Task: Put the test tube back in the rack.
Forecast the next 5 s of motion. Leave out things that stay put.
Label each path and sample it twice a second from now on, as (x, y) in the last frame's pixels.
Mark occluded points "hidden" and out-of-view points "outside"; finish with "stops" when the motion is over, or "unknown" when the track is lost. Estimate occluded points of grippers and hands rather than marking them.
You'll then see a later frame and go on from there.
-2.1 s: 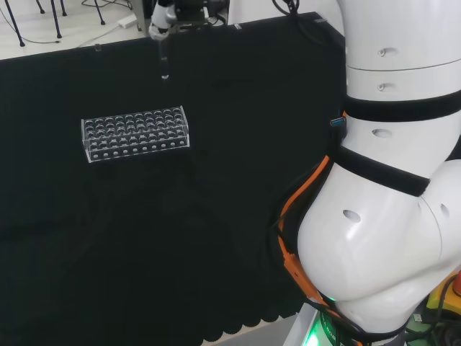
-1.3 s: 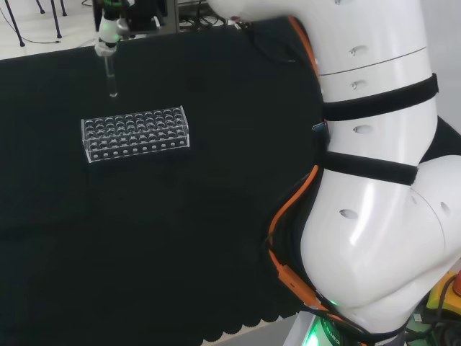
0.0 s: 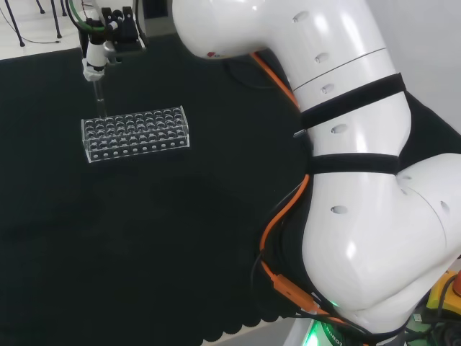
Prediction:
clear glass test tube: (99, 97) (99, 99) (95, 99) (91, 99) (86, 99) (95, 104) (102, 108) (99, 108) (95, 103) (97, 115) (97, 115)
robot's hand: (94, 65) (93, 68) (95, 70) (92, 69) (83, 68) (87, 71) (97, 80) (93, 77) (89, 72) (91, 85) (89, 84)

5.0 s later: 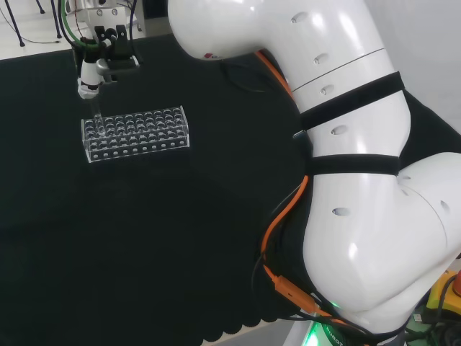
clear glass test tube: (97, 115) (94, 111) (95, 113) (94, 115) (94, 116) (95, 119) (96, 122) (99, 129) (99, 131) (100, 133) (100, 135)
robot's hand: (89, 84) (85, 77) (86, 81) (86, 84) (86, 86) (88, 91) (88, 91) (92, 98) (92, 102) (91, 106) (91, 110)

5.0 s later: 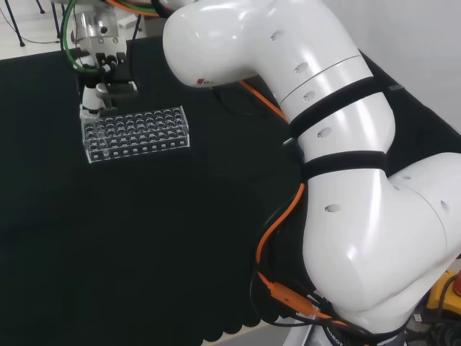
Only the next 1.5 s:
robot's hand: (90, 109) (91, 113) (82, 104) (82, 106)

